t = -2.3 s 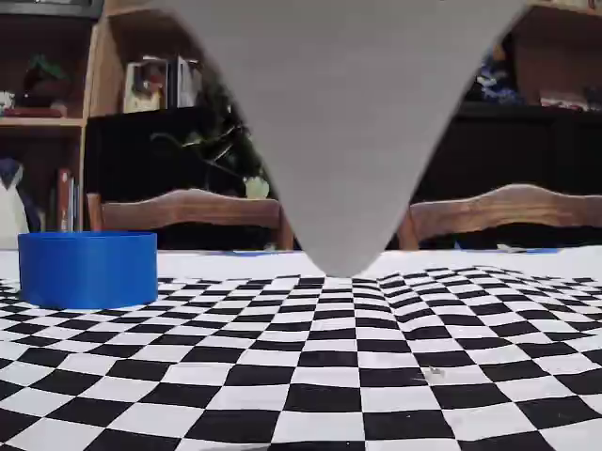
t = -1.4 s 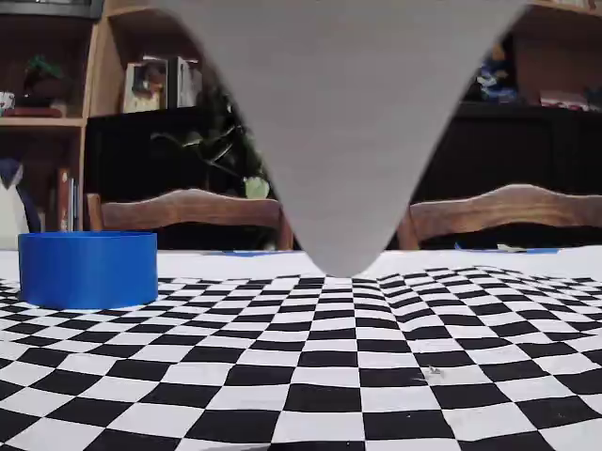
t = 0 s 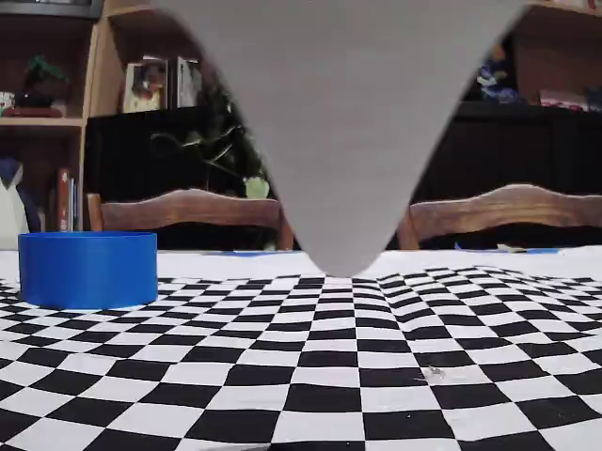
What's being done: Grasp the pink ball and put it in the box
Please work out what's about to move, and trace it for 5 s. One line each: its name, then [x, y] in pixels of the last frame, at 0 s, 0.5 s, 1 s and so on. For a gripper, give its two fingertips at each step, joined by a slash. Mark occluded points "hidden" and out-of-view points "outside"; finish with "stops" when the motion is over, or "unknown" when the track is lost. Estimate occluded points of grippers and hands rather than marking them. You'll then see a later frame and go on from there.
white robot gripper: [340, 267]/[342, 274] [339, 238]/[341, 245] [338, 214]/[340, 221] outside outside outside outside outside outside outside outside

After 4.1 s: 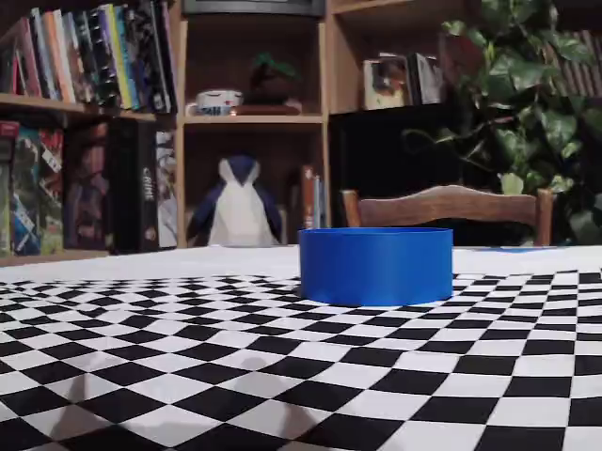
pink faceted ball: hidden hidden hidden [144, 329] [213, 329] [218, 329] [225, 329] [238, 328] stops
white robot gripper: outside outside outside outside outside outside [168, 25]/[371, 25] [164, 80]/[375, 83] [163, 124]/[375, 127] [164, 148]/[375, 153] [166, 168]/[374, 175]

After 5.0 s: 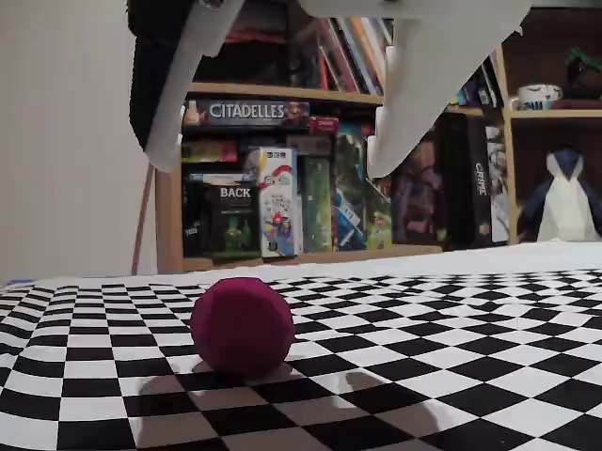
pink faceted ball: [243, 328] [243, 328] [243, 328] [245, 328] [251, 327] [256, 327] [260, 326] [263, 326] [265, 326] [272, 326] [277, 326]
white robot gripper: [166, 168]/[374, 175] [169, 183]/[373, 189] [173, 197]/[372, 204] [176, 211]/[371, 218] [179, 225]/[371, 233] [182, 241]/[371, 248] [185, 256]/[371, 263] [187, 272]/[371, 279] [189, 288]/[370, 296] [193, 297]/[369, 304] [196, 306]/[368, 314]

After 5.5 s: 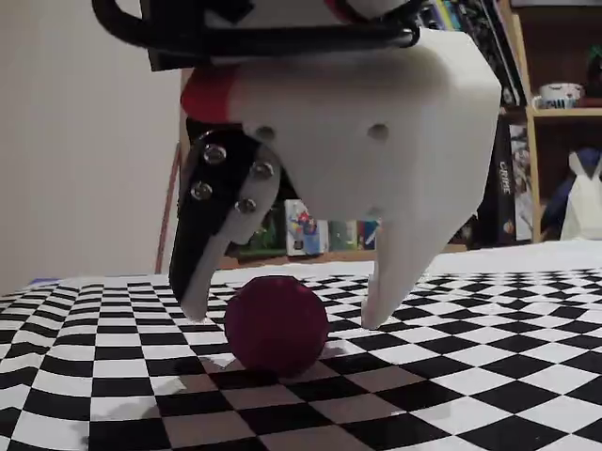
pink faceted ball: [277, 326] [282, 325] [290, 323] [311, 317] [314, 254] [312, 177] [310, 101] [310, 97] [309, 90] [308, 82] [308, 80]
white robot gripper: [197, 318]/[369, 326] [212, 323]/[369, 328] [229, 328]/[369, 329] [252, 326]/[371, 327] [255, 265]/[370, 265] [253, 188]/[369, 188] [251, 111]/[368, 111] [250, 108]/[367, 108] [249, 101]/[365, 100] [249, 94]/[362, 93] [249, 92]/[363, 91]

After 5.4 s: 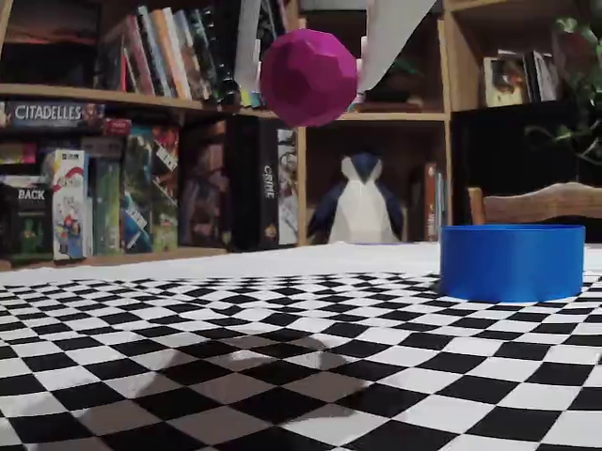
pink faceted ball: [309, 78] [310, 79] [311, 80] [311, 84] [311, 89] [312, 99] [312, 117] [313, 135] [313, 150] [313, 159] [313, 167]
white robot gripper: [250, 90]/[363, 89] [253, 91]/[365, 89] [256, 93]/[365, 90] [259, 96]/[362, 94] [263, 99]/[359, 97] [266, 108]/[356, 107] [269, 126]/[353, 125] [272, 144]/[351, 142] [274, 158]/[350, 157] [276, 166]/[349, 165] [277, 175]/[348, 174]

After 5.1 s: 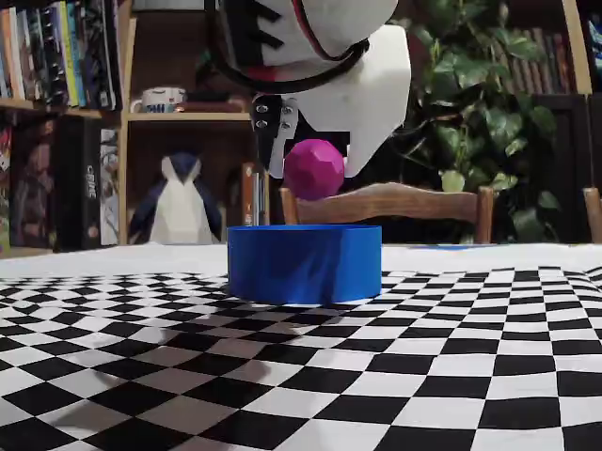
pink faceted ball: [313, 169] [313, 167] [313, 164] [313, 164] [313, 173] [313, 180] [313, 186] [313, 185] [313, 185] hidden hidden
white robot gripper: [277, 177]/[348, 176] [278, 174]/[347, 173] [279, 171]/[345, 170] [280, 170]/[344, 169] [281, 178]/[344, 177] [281, 185]/[344, 185] [281, 190]/[344, 190] [281, 190]/[344, 190] [277, 187]/[344, 188] [268, 179]/[343, 185] [258, 171]/[343, 181]

